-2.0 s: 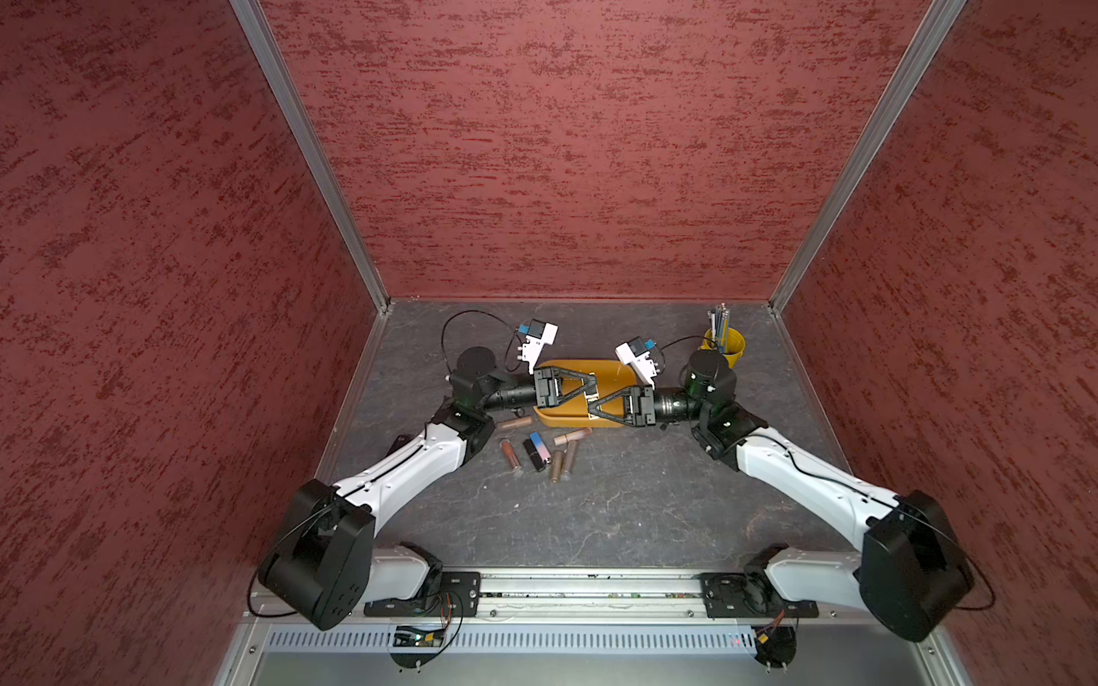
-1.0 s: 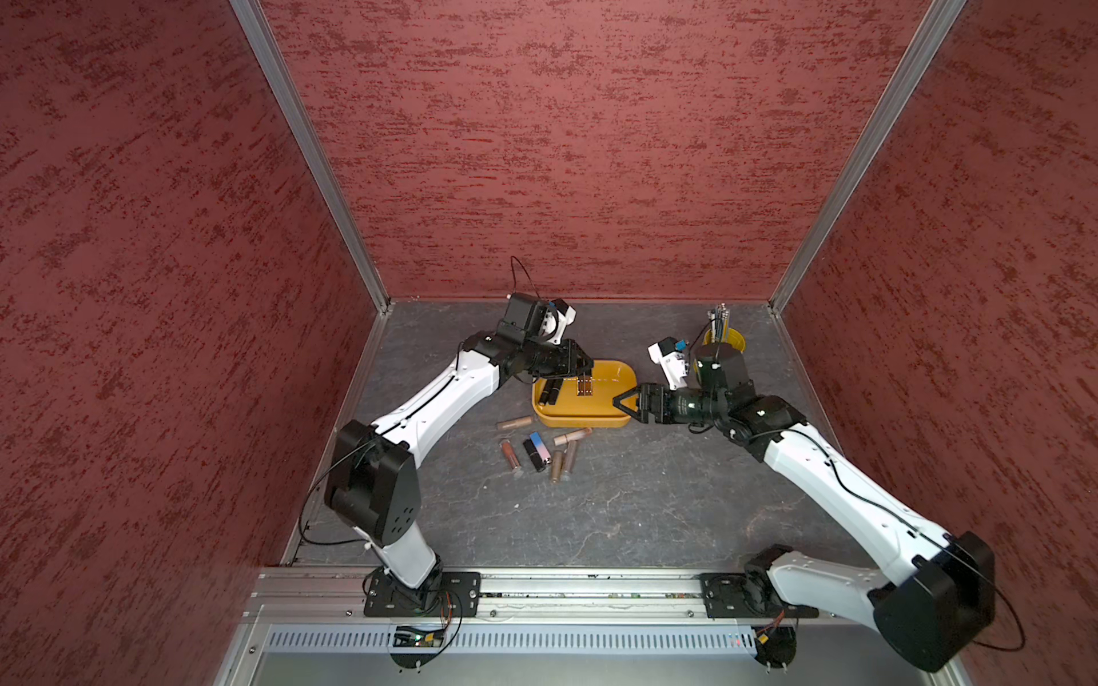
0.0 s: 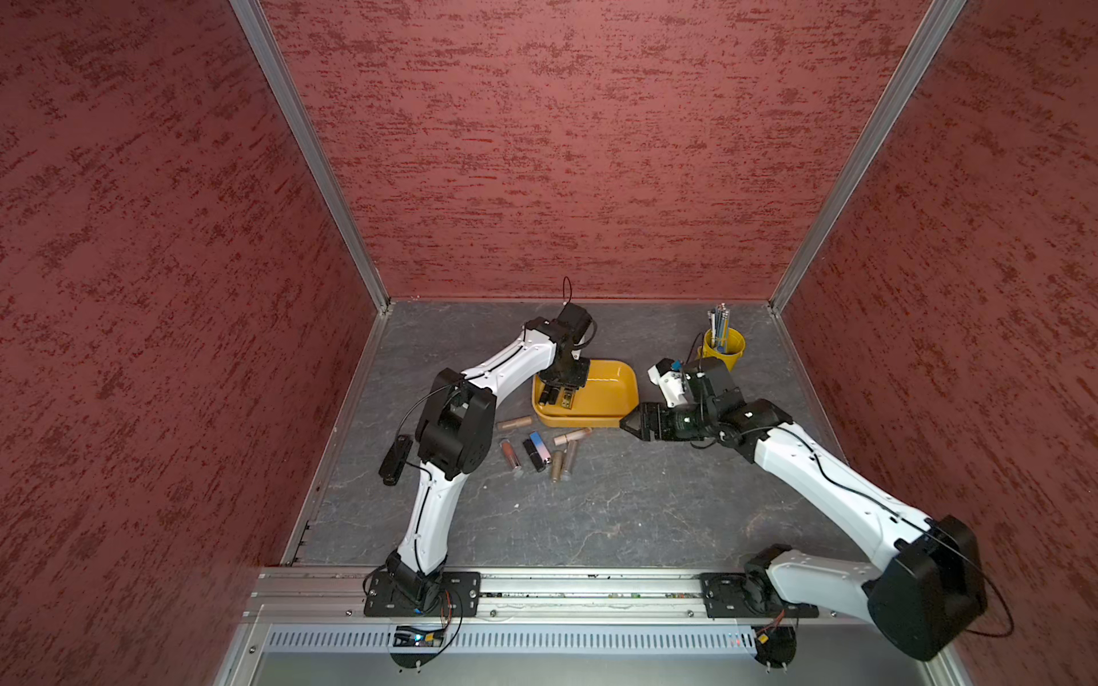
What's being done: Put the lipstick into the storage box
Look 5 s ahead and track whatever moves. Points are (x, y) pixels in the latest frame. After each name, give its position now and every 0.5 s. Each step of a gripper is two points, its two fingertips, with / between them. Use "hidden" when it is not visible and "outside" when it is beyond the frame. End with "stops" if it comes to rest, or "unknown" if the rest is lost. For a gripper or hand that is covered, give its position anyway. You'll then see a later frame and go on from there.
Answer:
robot's left gripper: (569, 382)/(578, 384) (568, 383)/(577, 385) (566, 384)/(575, 386) (564, 384)/(576, 386) (563, 378)/(579, 382) (529, 392)/(551, 388) (526, 413)/(546, 408) (517, 410)/(536, 404) stops
robot's right gripper: (621, 424)/(647, 425) (620, 426)/(646, 427) (619, 426)/(645, 427) (619, 427)/(645, 428) (619, 429)/(645, 429) (583, 457)/(612, 451) (567, 464)/(596, 458) (566, 462)/(590, 457) (565, 463)/(586, 458) (571, 467)/(587, 463) (575, 468)/(585, 465)

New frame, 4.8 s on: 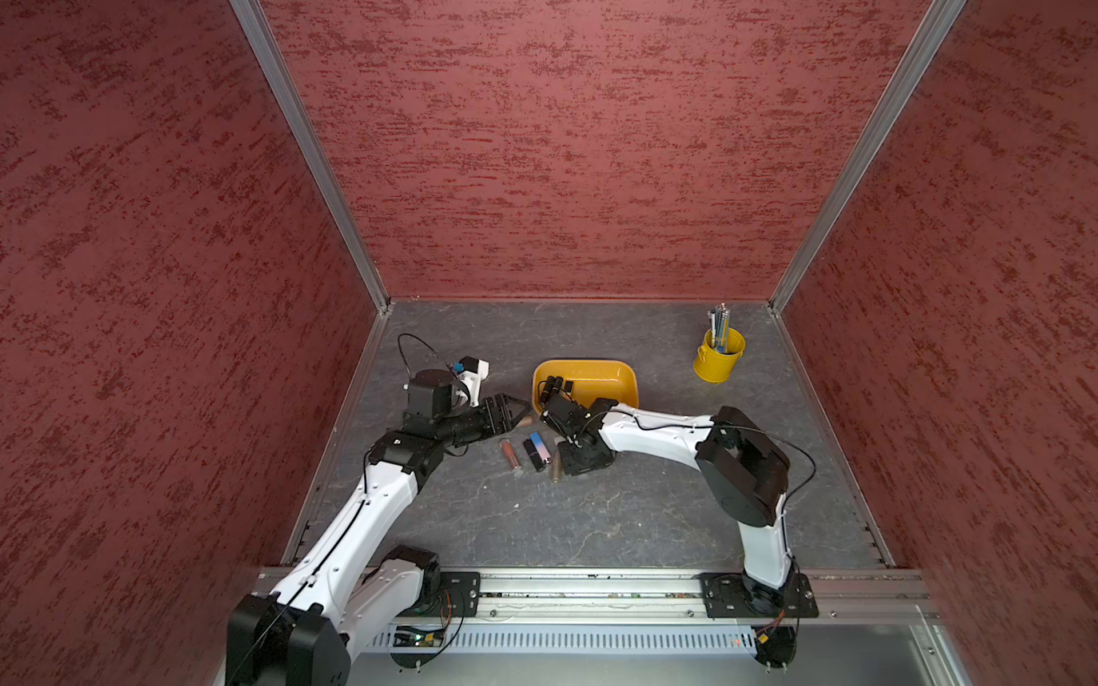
pinkish-brown lip gloss with silver cap: (570, 460) (585, 432) (600, 405) (602, 394) (601, 398) (602, 400) (604, 403) (594, 372) (589, 383) (582, 389) (580, 391)
robot's left gripper: (511, 413)/(530, 406) (516, 409)/(534, 400) (555, 398)/(568, 389) (596, 387)/(607, 384) (600, 386)/(608, 385) (602, 386)/(606, 385) (603, 388)/(606, 387) (592, 358)/(598, 356) (587, 374)/(596, 375) stops
robot's right gripper: (575, 468)/(585, 465) (578, 469)/(588, 466) (595, 420)/(602, 420) (595, 410)/(599, 410) (596, 412)/(599, 412) (598, 411)/(601, 411) (596, 409)/(605, 409) (613, 403)/(633, 404) (629, 417)/(655, 418) stops

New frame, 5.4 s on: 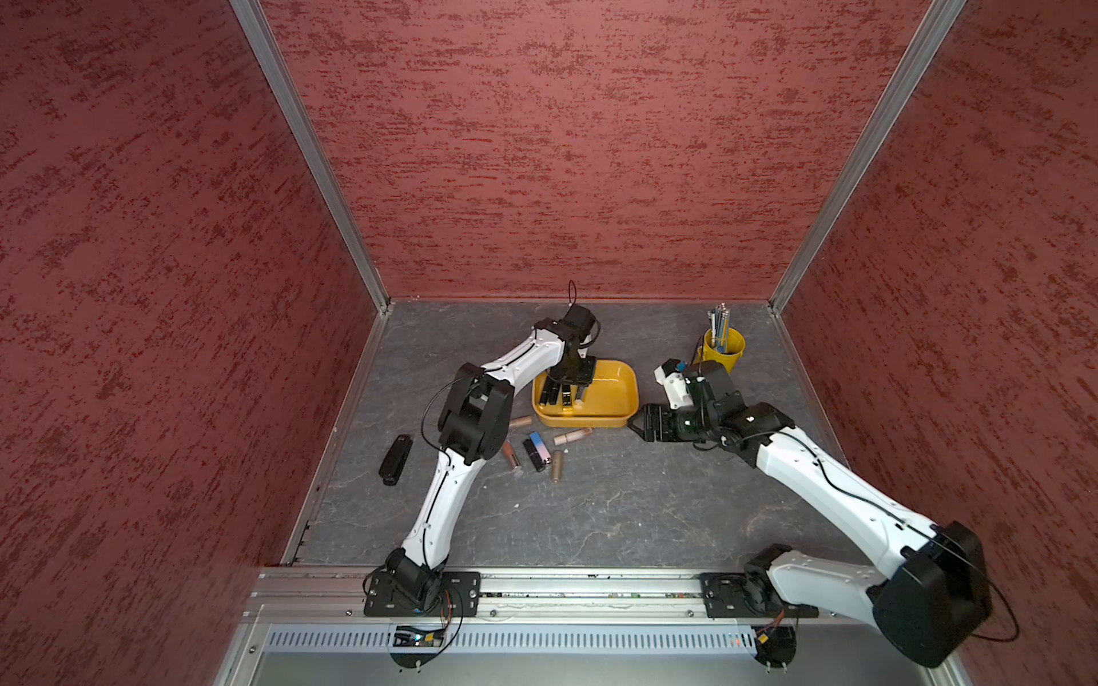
tan lip gloss with silver cap: (556, 465) (556, 465) (556, 465) (556, 465) hidden hidden hidden hidden hidden (585, 403) (586, 402)
robot's left gripper: (577, 381)/(589, 383) (578, 380)/(593, 382) (566, 363)/(582, 359) (515, 400)/(531, 393) (489, 432)/(515, 415) (488, 432)/(514, 415) (487, 432)/(513, 414) (489, 430)/(514, 411) (502, 415)/(519, 397) (536, 409)/(548, 397) (572, 389)/(581, 385)
robot's right gripper: (628, 423)/(656, 424) (628, 425)/(655, 425) (611, 444)/(638, 442) (559, 464)/(588, 458) (551, 477)/(579, 468) (551, 473)/(574, 466) (558, 473)/(574, 468) (566, 472)/(575, 469) (567, 461)/(575, 459) (581, 423)/(587, 423) (585, 415)/(589, 414)

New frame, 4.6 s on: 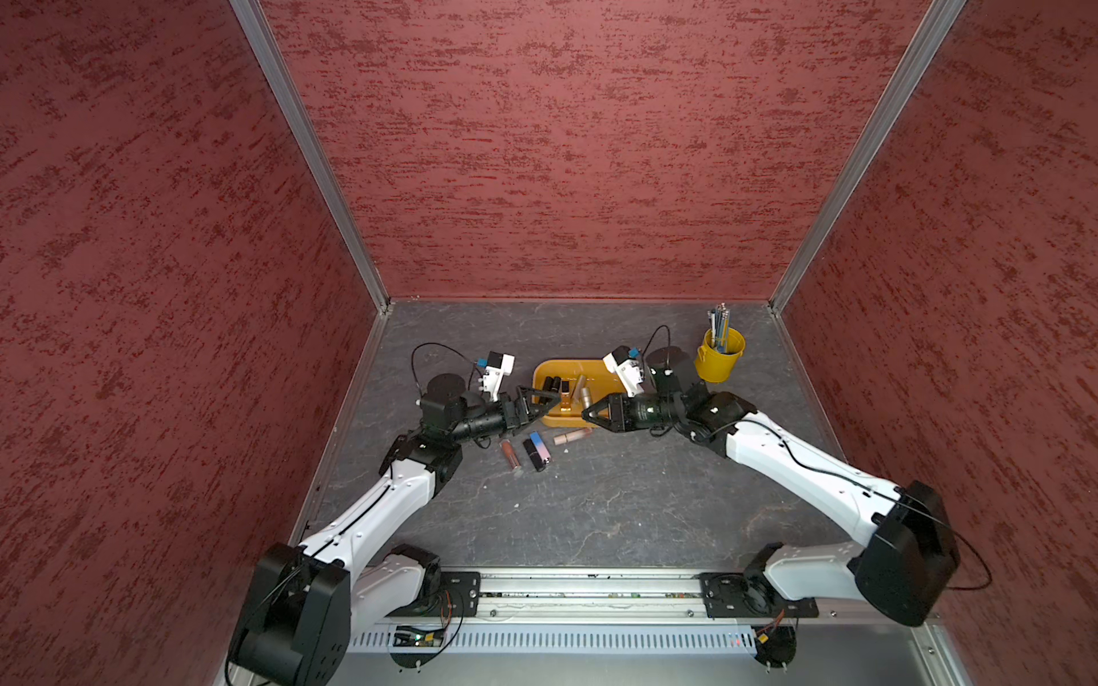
tan lip gloss with silver cap: (585, 403) (587, 401) (588, 401) (592, 402) (594, 404) (597, 410) (597, 386) (596, 382) (598, 391) (591, 391) (587, 393)
robot's left gripper: (547, 408)/(559, 398) (576, 388)/(585, 385) (590, 386)/(595, 385) (592, 387)/(596, 387) (595, 392)/(598, 392) (597, 395)/(600, 395) (596, 373)/(602, 372) (603, 367)/(610, 367) (597, 383)/(604, 385) (590, 384)/(598, 386) (584, 383)/(593, 385)
robot's right gripper: (583, 417)/(588, 416) (585, 415)/(589, 414) (587, 414)/(590, 414) (589, 413)/(593, 412) (591, 414)/(595, 414) (590, 413)/(600, 412) (615, 405)/(634, 405) (635, 413)/(661, 411) stops

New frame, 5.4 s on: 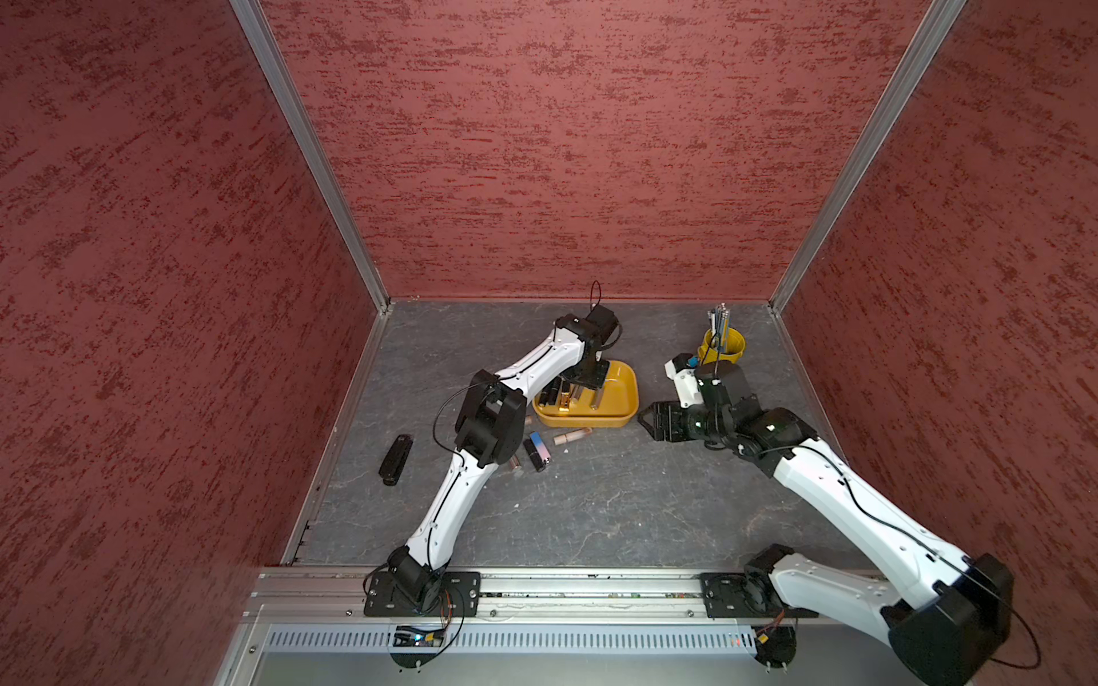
tan lip gloss with silver cap: (597, 396) (609, 399) (620, 402) stops
peach lip gloss tube: (515, 424) (515, 424) (515, 424) (515, 424) (515, 424) (515, 424) (515, 423) (515, 421) (512, 417) (510, 413) (506, 401)
robot's left gripper: (581, 381)/(593, 385) (583, 382)/(597, 385) (559, 381)/(581, 380) (516, 404)/(550, 412) (487, 408)/(516, 432) (493, 407)/(514, 428) (498, 406)/(516, 424) (499, 412)/(515, 427) (500, 413)/(510, 424) stops
robot's right gripper: (638, 418)/(666, 416) (635, 419)/(663, 417) (629, 419)/(655, 419) (620, 422)/(644, 421) (618, 424)/(642, 422) stops

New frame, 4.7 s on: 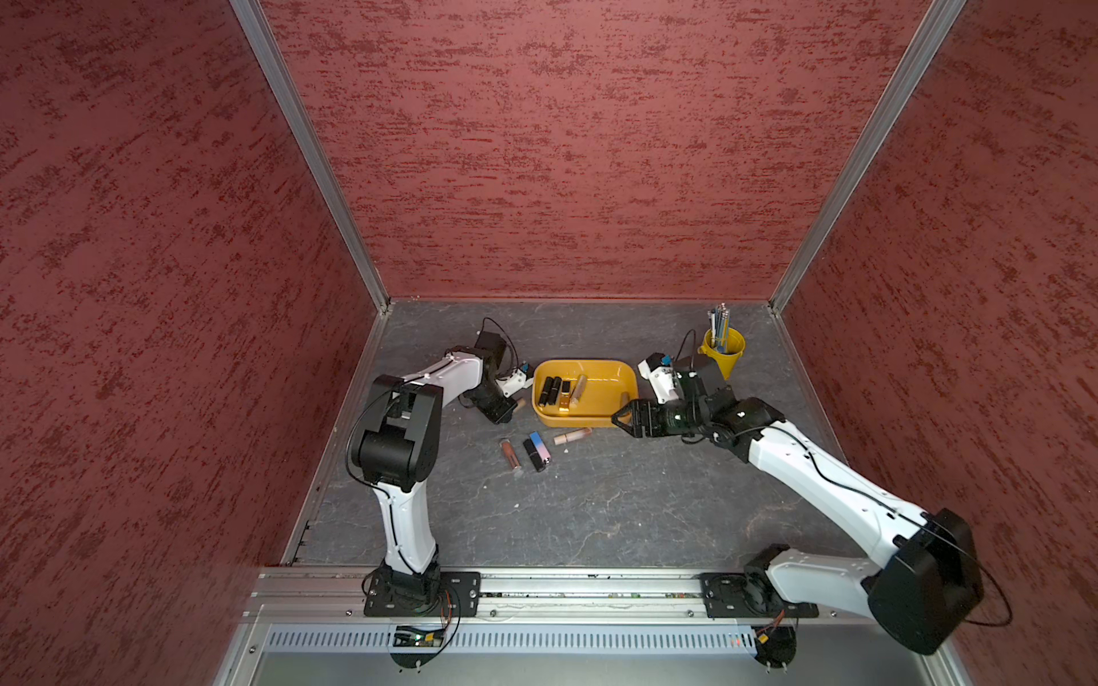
peach lip gloss tube: (510, 412) (505, 396) (531, 374) (560, 363) (592, 362) (604, 363) (607, 365) (608, 366) (609, 378) (601, 397) (591, 394)
robot's left gripper: (503, 416)/(509, 421) (498, 404)/(504, 408) (513, 379)/(518, 381) (567, 374)/(569, 374) (593, 381)/(594, 382) (605, 383)/(606, 385) (606, 384)/(608, 385) (588, 370)/(597, 374) (528, 384)/(540, 364) (496, 424)/(517, 400) (482, 446)/(509, 421)
robot's right gripper: (612, 420)/(635, 419) (610, 417)/(634, 416) (602, 401)/(621, 402) (593, 373)/(603, 372) (592, 369)/(600, 369) (594, 364)/(602, 365) (598, 362)/(601, 362) (600, 362)/(604, 362) (602, 371)/(609, 372) (595, 390)/(601, 391) (585, 386)/(592, 388)

